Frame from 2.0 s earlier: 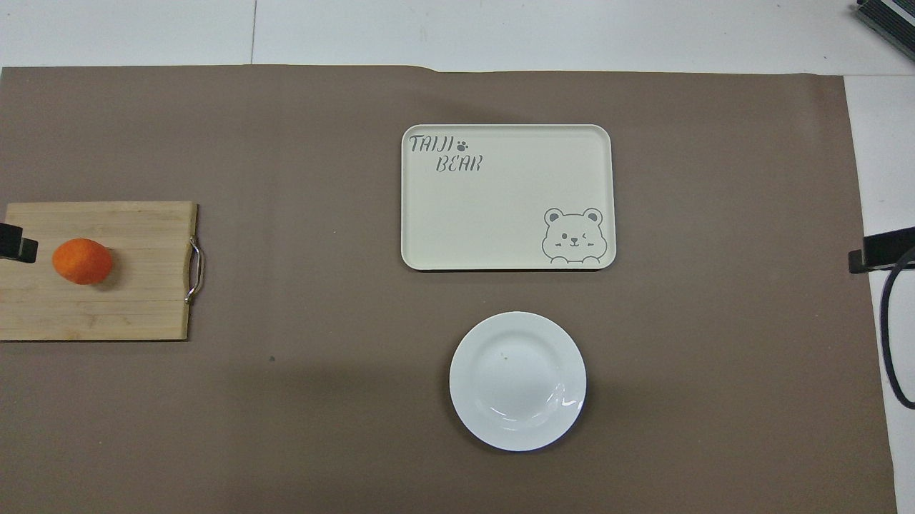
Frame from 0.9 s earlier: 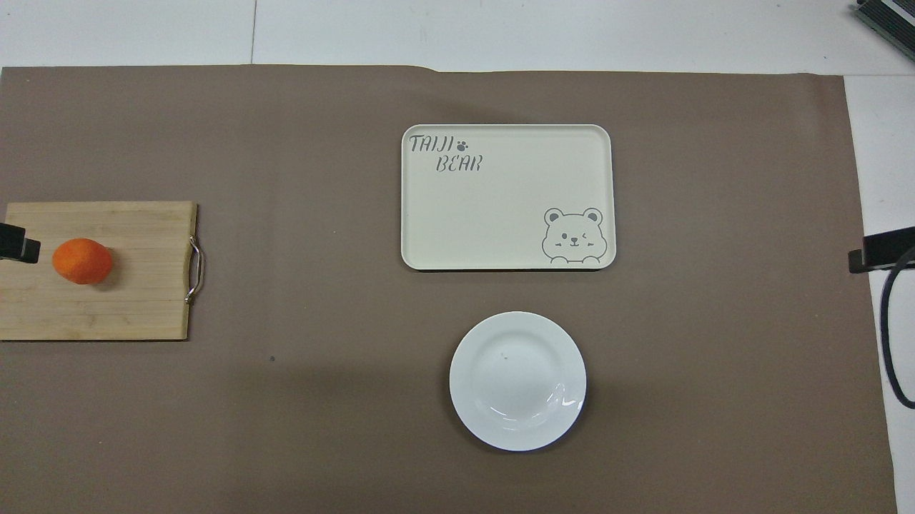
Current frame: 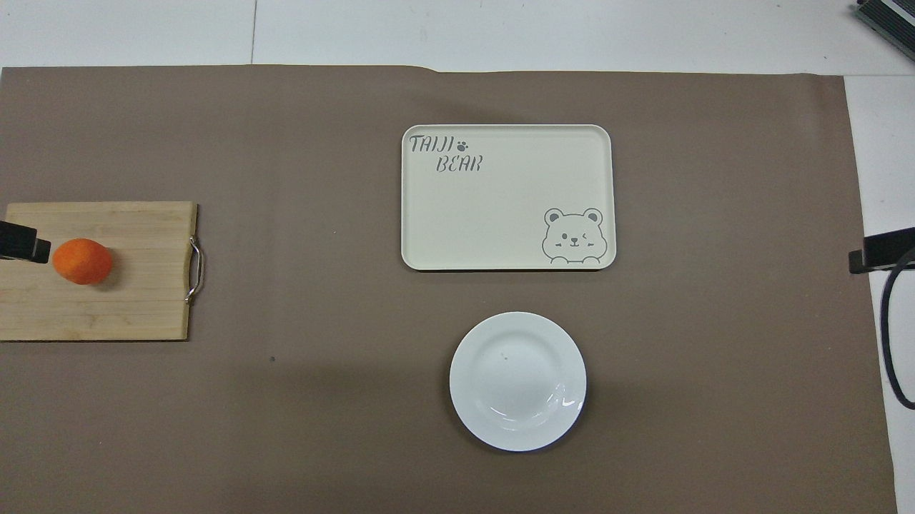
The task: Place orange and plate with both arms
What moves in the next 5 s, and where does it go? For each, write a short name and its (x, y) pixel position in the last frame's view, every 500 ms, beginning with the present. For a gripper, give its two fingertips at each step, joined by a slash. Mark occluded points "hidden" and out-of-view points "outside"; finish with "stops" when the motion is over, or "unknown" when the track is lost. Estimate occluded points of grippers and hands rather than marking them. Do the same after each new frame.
orange: (83, 261) (83, 261) (83, 261) (83, 261) (83, 261) (83, 261) (83, 261) (83, 261) (83, 261) (81, 249) (158, 231)
robot's left gripper: (35, 250)/outside (34, 246)/outside (29, 255)/outside (36, 247)/outside (29, 244)/outside (23, 245)/outside (68, 241)/(8, 238) (90, 250)/(35, 245) (102, 260)/(50, 256) (98, 254)/(55, 250) (171, 229)/(126, 216)

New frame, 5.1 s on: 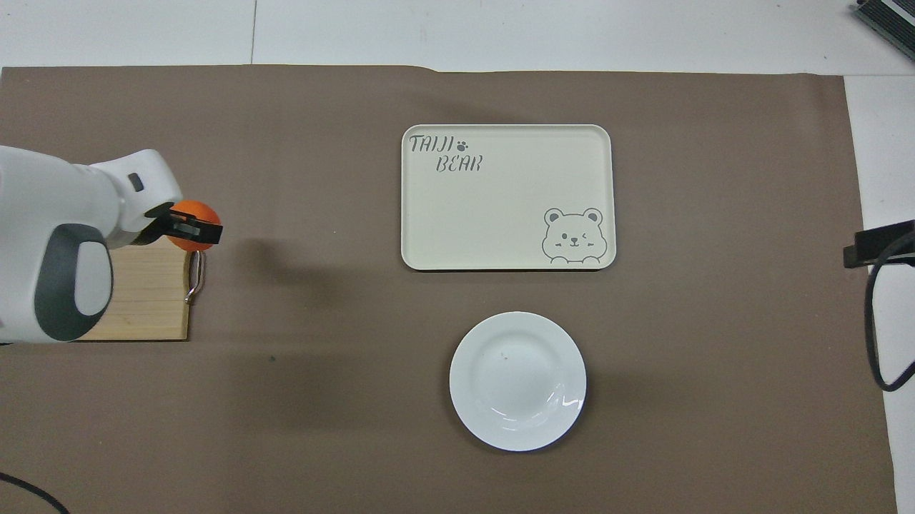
orange: (193, 226) hidden hidden hidden (520, 374) hidden (522, 374) stops
robot's left gripper: (215, 229)/(171, 216) (370, 259)/(326, 249) (500, 333)/(455, 323) (540, 376)/(495, 367) (552, 377)/(498, 369) (536, 352)/(479, 346) (431, 306)/(374, 302) (284, 257)/(221, 247) (148, 227)/(70, 219) (116, 218)/(33, 211) (117, 219)/(34, 211)
robot's right gripper: outside/(858, 260) outside/(859, 260) outside/(858, 262) outside/(858, 262) outside/(858, 262) outside/(858, 263) outside/(858, 263) outside/(858, 263) outside/(858, 263) outside/(844, 266) (857, 273)/(783, 268)

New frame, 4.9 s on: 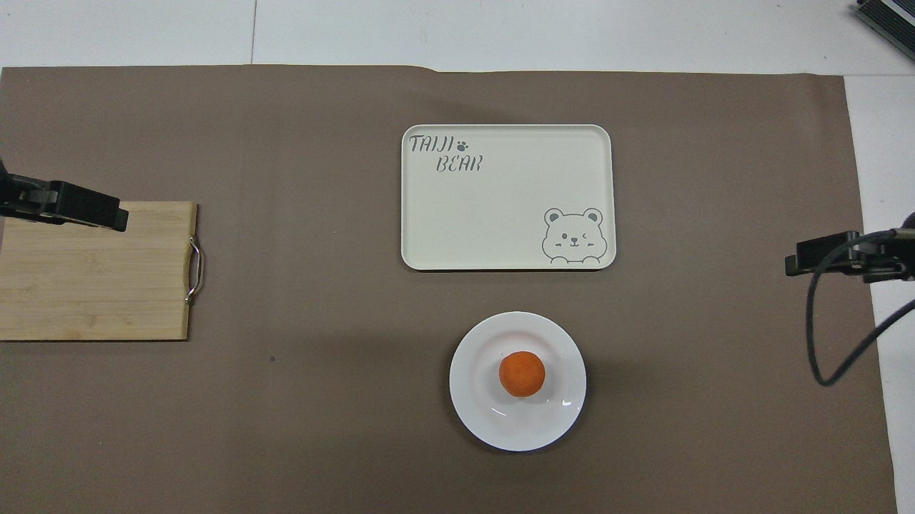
orange: (522, 374) (522, 374) (522, 374) (522, 374) (522, 374) (522, 374) (520, 374) (515, 367) (501, 348) (488, 301) (490, 233)
white plate: (518, 381) (518, 381) (518, 381) (518, 381) (518, 381) (518, 381) (516, 381) (510, 375) (503, 358) (504, 316) (521, 242)
robot's right gripper: (880, 277)/(803, 270) (757, 284)/(696, 288) (663, 324)/(618, 325) (622, 365)/(586, 366) (599, 378)/(567, 375) (588, 386)/(558, 381) (573, 387)/(563, 385) (566, 382)/(563, 382) (557, 362)/(555, 361) (559, 325)/(556, 325) (573, 258)/(571, 257)

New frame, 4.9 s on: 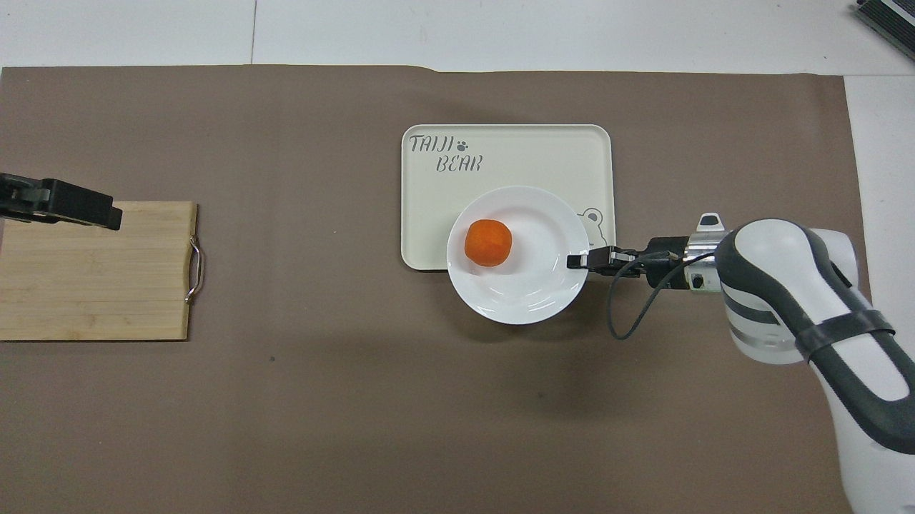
orange: (488, 243) (502, 186) (501, 148) (486, 157) (484, 164) (492, 163) (509, 166) (517, 168) (515, 166) stops
white plate: (518, 254) (535, 181) (517, 170) (505, 181) (502, 190) stops
robot's left gripper: (110, 218)/(27, 212) (110, 218)/(27, 212) (110, 218)/(27, 212) (110, 218)/(27, 212) (110, 218)/(27, 212) (110, 218)/(27, 212) (110, 218)/(27, 212) (110, 218)/(27, 212) (110, 218)/(27, 212) (110, 218)/(27, 212) (97, 236)/(10, 230)
robot's right gripper: (572, 270)/(570, 269) (588, 196)/(586, 195) (570, 184)/(568, 182) (556, 195)/(554, 193) (552, 205)/(550, 203) (577, 213)/(559, 200) (633, 196)/(594, 187) (722, 194)/(668, 195) (827, 220)/(757, 217) outside/(835, 241) outside/(889, 285)

